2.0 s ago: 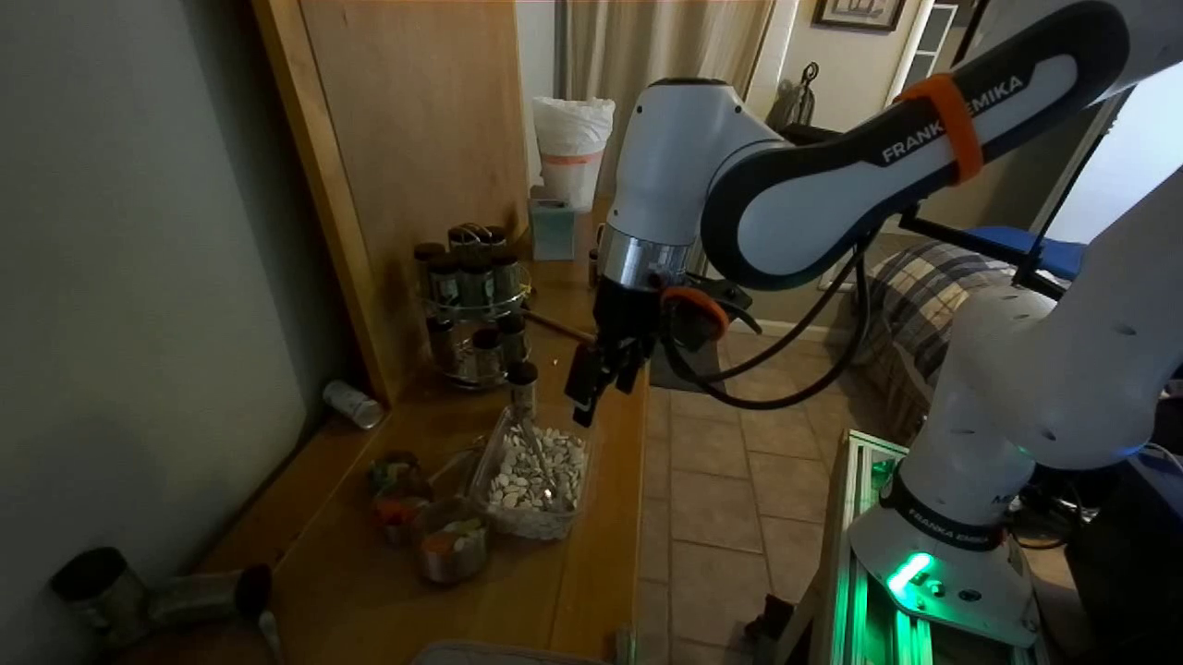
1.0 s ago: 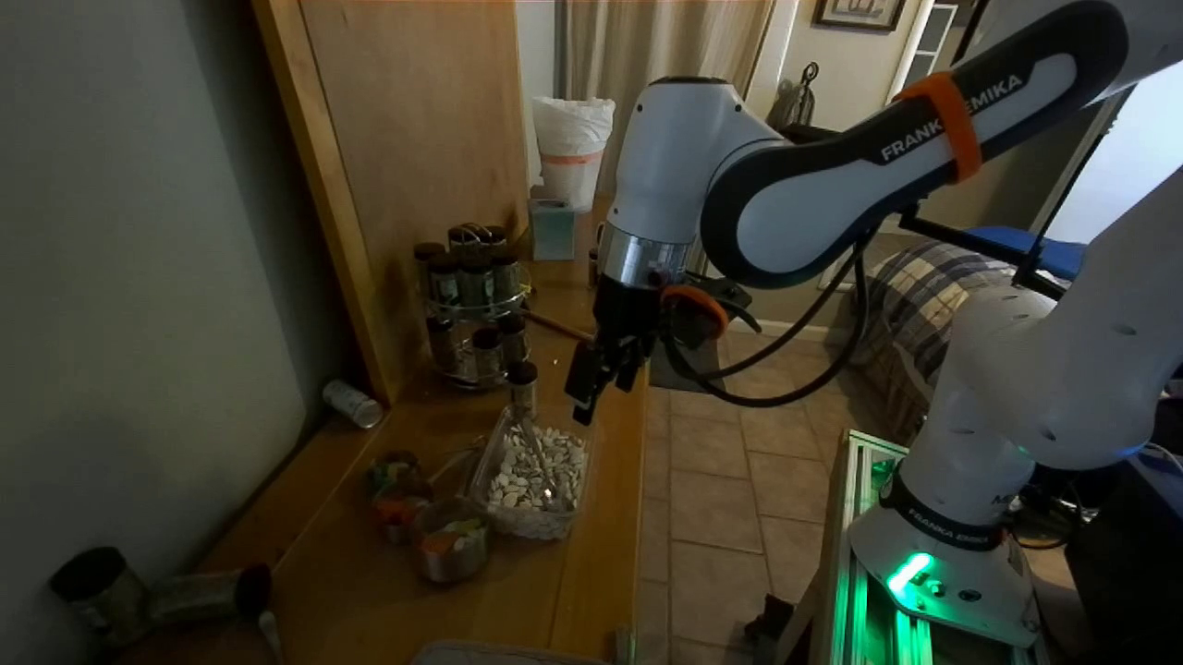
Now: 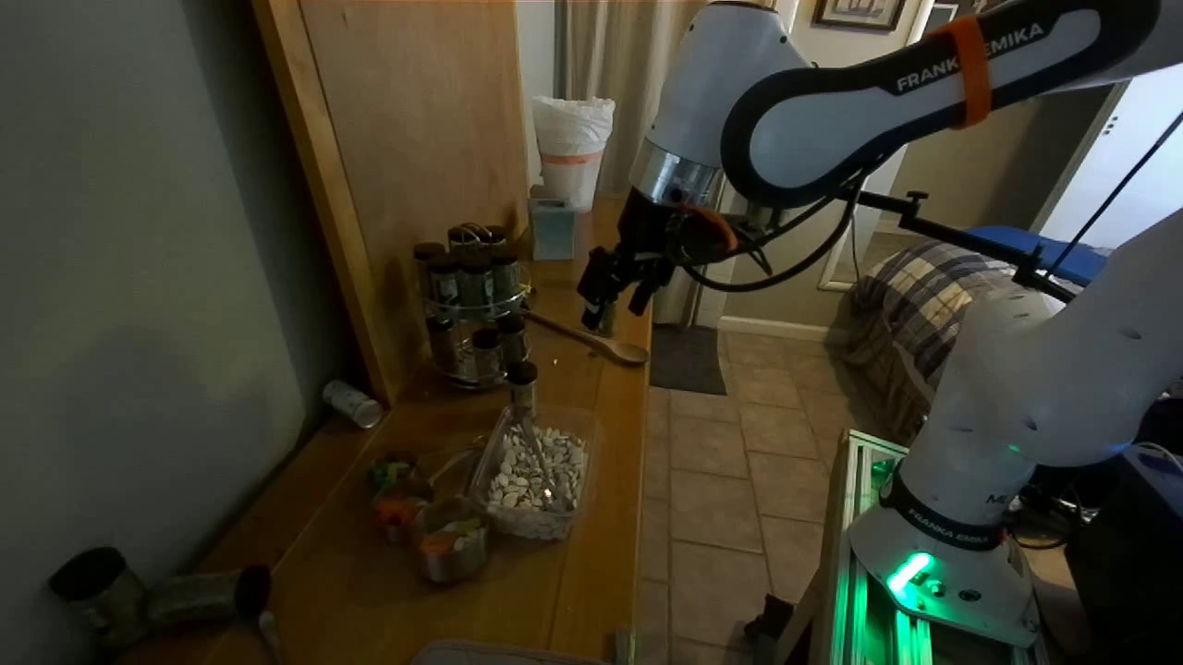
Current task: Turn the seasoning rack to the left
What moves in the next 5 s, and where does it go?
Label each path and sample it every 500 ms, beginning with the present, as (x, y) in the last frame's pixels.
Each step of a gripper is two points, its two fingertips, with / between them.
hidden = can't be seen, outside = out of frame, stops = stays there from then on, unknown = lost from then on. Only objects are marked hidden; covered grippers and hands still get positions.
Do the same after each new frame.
gripper: (632, 311)/(589, 324) (652, 282)/(609, 287) (661, 279)/(618, 283) (665, 275)/(621, 278) (685, 240)/(643, 231) (674, 236)/(637, 224) (653, 258)/(619, 245) (643, 264)/(611, 249) (638, 263)/(608, 247) (617, 248)/(604, 232) (607, 250)/(606, 244)

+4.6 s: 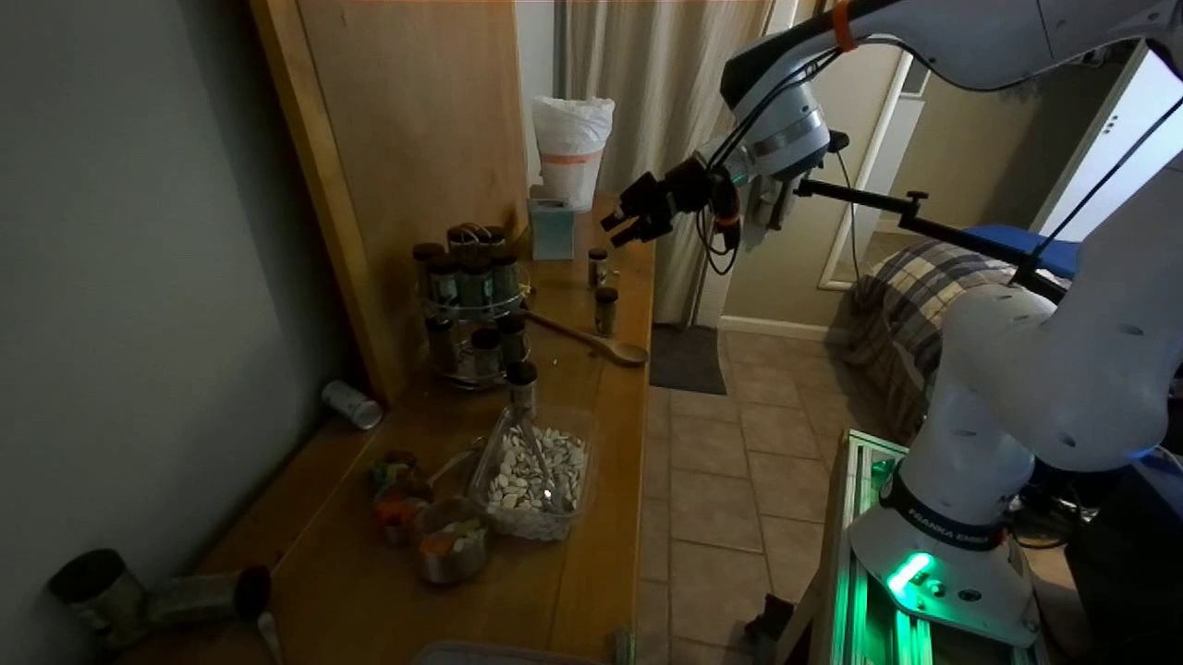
gripper: (614, 245)/(604, 229) (605, 256)/(604, 254) (582, 281)/(581, 280) (577, 280)/(577, 280) (570, 272)/(569, 271) (556, 271)/(556, 271) (539, 278)/(538, 277) (526, 272)/(526, 272) stops

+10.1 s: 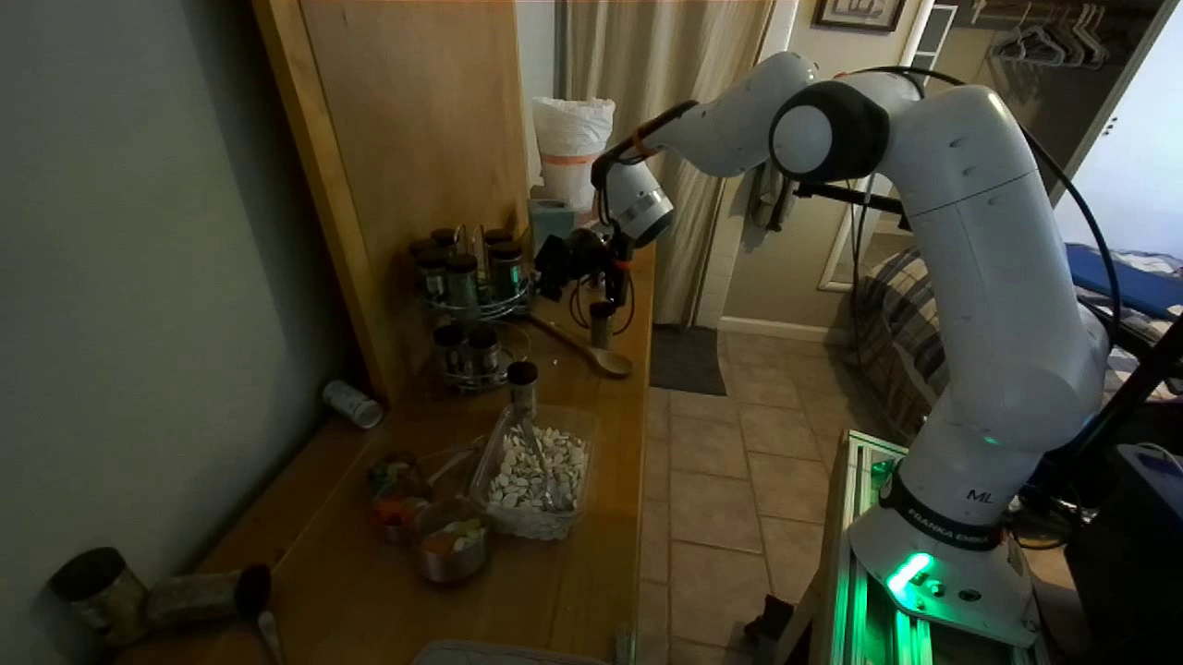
gripper: (524, 293)/(524, 292) (524, 297)/(524, 296) (529, 293)/(529, 293) (532, 291)/(532, 290) (532, 291)/(532, 290) (529, 297)/(529, 296) (527, 302)/(527, 301) (531, 300)/(531, 299) (548, 298)/(548, 297) (564, 299)/(562, 293) (569, 292)/(562, 281)

